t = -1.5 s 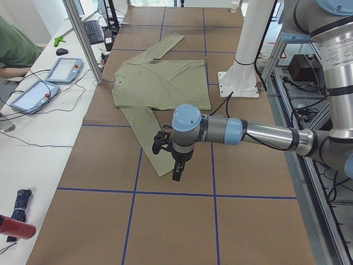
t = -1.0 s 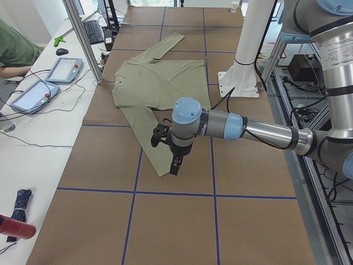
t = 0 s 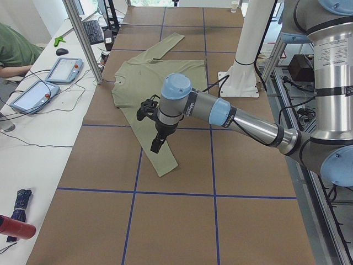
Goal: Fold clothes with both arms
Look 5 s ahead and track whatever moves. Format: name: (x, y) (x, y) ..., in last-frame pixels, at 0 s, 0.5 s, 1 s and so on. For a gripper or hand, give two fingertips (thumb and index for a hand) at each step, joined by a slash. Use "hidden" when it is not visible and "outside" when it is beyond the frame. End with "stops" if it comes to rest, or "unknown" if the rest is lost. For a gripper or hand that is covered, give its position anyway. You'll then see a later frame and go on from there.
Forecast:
robot's right gripper: (176, 7)/(174, 3) (174, 16)/(174, 12) (173, 29)/(173, 26) (174, 34)/(174, 31) (175, 35)/(175, 32) (176, 36)/(176, 33) (176, 36)/(176, 33) (176, 36)/(176, 33) (175, 36)/(175, 34) (175, 35)/(175, 35) (174, 33)/(174, 33)

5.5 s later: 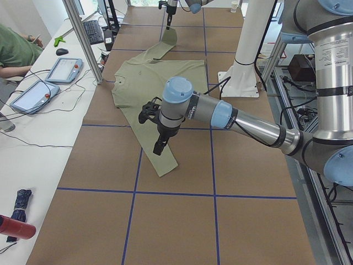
person's hand: (37, 39)/(43, 44) (37, 38)/(42, 42) (38, 38)/(42, 41) (40, 40)/(45, 41) (43, 43)/(48, 42) stops
robot's left gripper: (158, 153)/(168, 137) (158, 153)/(168, 137) (158, 153)/(168, 136) (158, 153)/(168, 136) (158, 153)/(168, 136) (153, 148)/(164, 133) (134, 139)/(150, 127) (141, 140)/(155, 129) (158, 147)/(170, 136) (165, 158)/(175, 148) (168, 165)/(178, 155)
robot's right gripper: (168, 30)/(168, 30) (158, 34)/(158, 34) (145, 48)/(145, 48) (145, 70)/(145, 70) (147, 79)/(147, 79) (140, 78)/(146, 72) (131, 62)/(137, 54) (134, 40)/(135, 33) (149, 22)/(148, 17) (161, 16)/(159, 10) (162, 15)/(160, 10)

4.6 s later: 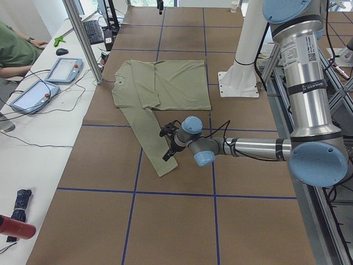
olive green long-sleeve shirt: (157, 98) (157, 98) (157, 98) (157, 98) (157, 97) (156, 95) (156, 92) (158, 89) (159, 87) stops
robot's left gripper: (165, 159)/(176, 149) (169, 165)/(178, 156) (171, 166)/(177, 161) (172, 168)/(177, 163) (174, 166)/(176, 165) (169, 150)/(169, 150) (150, 120)/(151, 119) (146, 78)/(146, 77) (154, 58)/(154, 58) stops
robot's right gripper: (161, 15)/(159, 10) (162, 15)/(160, 10) (162, 15)/(160, 10) (162, 15)/(160, 10) (162, 15)/(160, 10) (163, 14)/(161, 9) (167, 10)/(164, 5) (172, 8)/(169, 2) stops

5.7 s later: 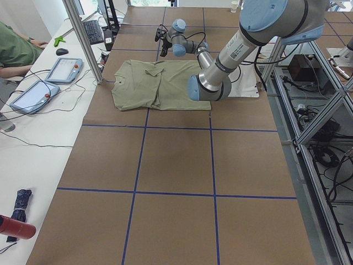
robot's left gripper: (161, 56)/(163, 49) (154, 61)/(160, 52) (148, 72)/(157, 64) (142, 85)/(152, 77) stops
robot's right gripper: (172, 7)/(170, 3) (165, 9)/(162, 5) (157, 26)/(155, 20) (153, 50)/(153, 42) (151, 68)/(152, 60) (152, 76)/(153, 68) (152, 77)/(152, 71) (153, 78)/(153, 73) (153, 75)/(153, 75) (152, 68)/(152, 68) (152, 61)/(152, 61)

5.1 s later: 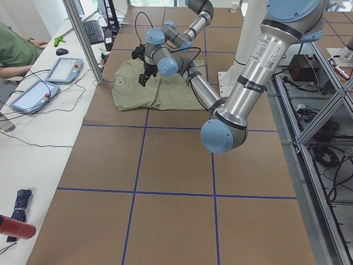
robot's left gripper: (144, 86)/(154, 77) (144, 85)/(154, 76) (146, 84)/(156, 74) (160, 84)/(166, 74) (180, 89)/(183, 78) (198, 97)/(196, 86) (203, 103)/(202, 95) (206, 108)/(204, 100) (207, 110)/(205, 102) stops
robot's right gripper: (151, 60)/(151, 60) (148, 59)/(148, 58) (148, 64)/(147, 58) (162, 55)/(162, 48) (180, 43)/(182, 40) (192, 48)/(194, 45) (194, 50)/(197, 47) stops

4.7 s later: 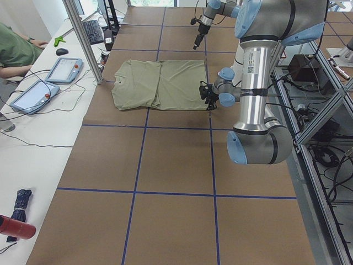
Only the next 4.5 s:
robot's left gripper: (207, 110)/(206, 104) (207, 110)/(206, 104) (208, 110)/(207, 104) (209, 109)/(208, 105) (208, 104)/(208, 103) (209, 97)/(209, 97) (208, 94)/(208, 94) (205, 93)/(205, 92) stops
robot's right gripper: (194, 50)/(197, 48) (194, 50)/(197, 48) (194, 50)/(197, 48) (194, 51)/(197, 48) (194, 51)/(197, 48) (195, 54)/(199, 51) (196, 57)/(200, 54) (200, 59)/(203, 56) (202, 61)/(204, 59) (202, 63)/(204, 60)

